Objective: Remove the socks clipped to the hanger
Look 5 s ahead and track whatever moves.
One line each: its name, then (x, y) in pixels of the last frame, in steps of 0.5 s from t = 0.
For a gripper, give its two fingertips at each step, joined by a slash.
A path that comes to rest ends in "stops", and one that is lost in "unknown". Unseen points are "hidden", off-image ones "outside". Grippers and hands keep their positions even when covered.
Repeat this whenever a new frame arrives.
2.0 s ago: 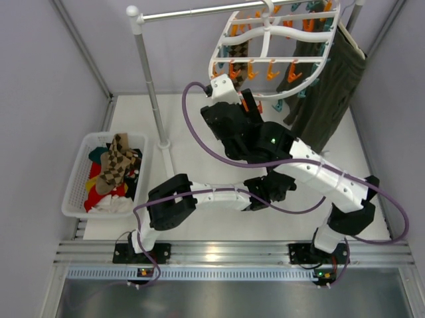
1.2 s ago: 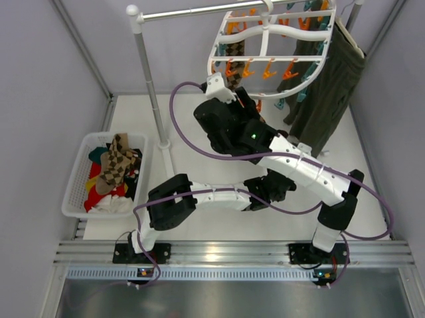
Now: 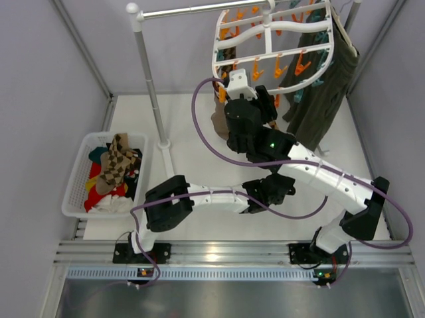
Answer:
white clip hanger: (273, 39) (270, 39) (268, 41) (268, 42) (273, 44) (273, 52) (273, 54) (274, 54) (274, 54) (272, 53) (270, 54)
brown argyle sock: (274, 139) (275, 140) hidden hidden hidden hidden (121, 163) (118, 165) (115, 167) stops
brown sock with striped cuff: (220, 114) (215, 115) (214, 114) (215, 113) (220, 112) (216, 118) (217, 119) (220, 123) (219, 124) (217, 120) (215, 121)
brown argyle sock: (225, 66) (218, 69) (216, 70) (217, 70) (232, 66) (230, 70) (232, 74) (217, 82) (226, 80) (222, 79) (232, 78)
robot's left gripper: (288, 153)/(288, 153) (291, 154)/(291, 154) (292, 154)/(292, 154) (288, 157)/(288, 157) (234, 158)/(234, 158) (142, 139)/(142, 139) (108, 154)/(108, 154) (105, 172)/(118, 151) (128, 155)/(146, 140) (204, 134)/(225, 139) (208, 121)/(227, 128)
robot's right gripper: (257, 99)/(272, 96) (260, 100)/(275, 97) (264, 100)/(270, 98) (262, 99)/(274, 96) (240, 113)/(271, 101) (238, 137)/(263, 116) (251, 161)/(272, 137) (275, 167)/(296, 147) (275, 177)/(296, 160) (278, 188)/(294, 167) (272, 197)/(285, 172)

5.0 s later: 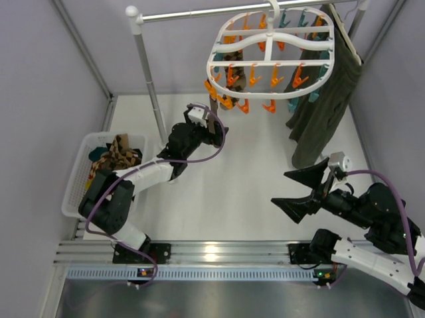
white clip hanger: (270, 54) (270, 54) (271, 54) (276, 53) (283, 53) (283, 53) (281, 52) (279, 52) (279, 50) (278, 49) (275, 50)
brown sock with striped cuff: (214, 121) (211, 119) (217, 125) (245, 135) (273, 145) (272, 147) (265, 147) (258, 147) (255, 147) (251, 147) (247, 145)
brown argyle sock: (233, 78) (226, 79) (229, 86) (228, 97) (225, 110) (217, 107) (214, 104) (212, 102) (214, 104) (216, 104) (215, 100)
dark green trousers: (323, 86) (323, 86) (323, 86) (324, 86) (325, 86) (328, 85) stops
robot's left gripper: (208, 121)/(228, 128) (216, 113)/(216, 113) (225, 133)/(225, 133) (269, 152)/(269, 152) (282, 160)/(282, 160) (278, 164)/(278, 164) (261, 166)/(261, 166) (259, 164)/(259, 164) (255, 164)/(255, 164) (253, 161)/(253, 161) (246, 161)/(246, 161)
robot's right gripper: (272, 197)/(284, 172) (267, 198)/(278, 173) (284, 191)/(297, 168) (325, 167)/(342, 151) (310, 140)/(337, 126) (255, 139)/(280, 125) (246, 132)/(270, 118) (216, 131)/(237, 117) (230, 115)/(254, 105) (241, 110)/(266, 102) (232, 120)/(253, 112)

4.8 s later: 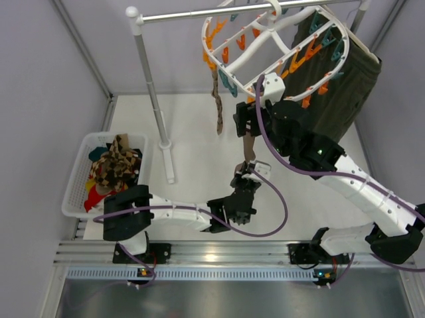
brown sock with striped cuff: (248, 146) (246, 144) (247, 145) (248, 146) (250, 146) (251, 148) (252, 150) (249, 161) (228, 168) (192, 158) (144, 155)
brown argyle sock: (217, 101) (211, 98) (211, 101) (212, 103) (211, 101) (209, 103) (209, 104) (209, 104) (210, 105) (210, 109) (213, 108)
robot's left gripper: (247, 162)/(247, 162) (245, 164)/(245, 164) (245, 165)/(245, 165) (247, 167)/(247, 167) (246, 167)/(246, 167) (250, 170)/(250, 170) (252, 172)/(252, 172) (252, 172)/(252, 172) (238, 172)/(238, 172) (179, 161)/(179, 161) (156, 146)/(156, 146)
robot's right gripper: (235, 115)/(258, 106) (230, 122)/(251, 112) (227, 123)/(247, 112) (230, 113)/(252, 107) (234, 113)/(256, 109) (238, 108)/(257, 107) (242, 99)/(256, 100) (246, 100)/(250, 100) (242, 100)/(253, 100) (240, 119)/(260, 114) (246, 154)/(263, 143)

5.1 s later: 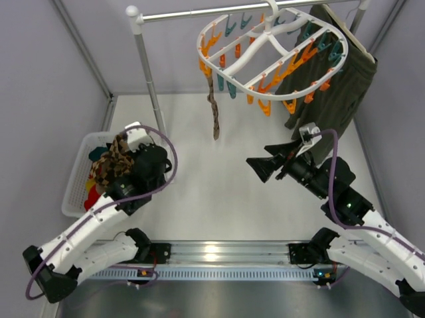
brown sock with striped cuff: (136, 156) (118, 164) (112, 170) (110, 171) (106, 172) stops
brown argyle sock: (213, 107) (210, 108) (209, 102) (208, 104) (210, 103) (210, 103) (211, 106) (221, 126) (241, 143) (242, 145) (243, 146)
robot's left gripper: (146, 142)/(146, 142) (107, 147)/(107, 147) (109, 172)/(114, 163) (103, 161)/(117, 141) (194, 149)/(219, 149) (202, 120)/(223, 121) (210, 120)/(210, 120) (228, 146)/(228, 146) (244, 159)/(244, 159) stops
robot's right gripper: (248, 158)/(265, 146) (258, 172)/(274, 159) (262, 177)/(279, 164) (264, 178)/(281, 165) (271, 180)/(289, 168) (274, 179)/(292, 167) (271, 179)/(288, 165) (300, 166)/(318, 151) (281, 137)/(303, 120) (235, 127)/(254, 115) (230, 112)/(249, 100)

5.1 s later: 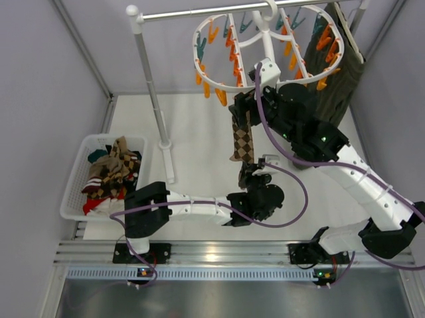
brown argyle sock: (243, 146) (244, 151) (237, 166) (186, 151) (124, 143) (120, 158) (120, 163) stops
robot's left gripper: (245, 161)/(245, 161) (245, 161)/(245, 161) (232, 166)/(232, 166) (181, 145)/(181, 145) (126, 136)/(126, 136) (101, 176)/(101, 176) (103, 185)/(109, 173) (97, 176)/(110, 155) (117, 158)/(142, 150) (118, 174)/(144, 172) (121, 178)/(147, 177)
robot's right gripper: (229, 107)/(248, 95) (230, 99)/(236, 95) (224, 101)/(240, 92) (235, 129)/(257, 111) (263, 159)/(280, 136) (267, 173)/(284, 152) (271, 180)/(287, 159) (278, 177)/(295, 158) (305, 165)/(333, 160) (321, 168)/(353, 167) (324, 169)/(356, 168)

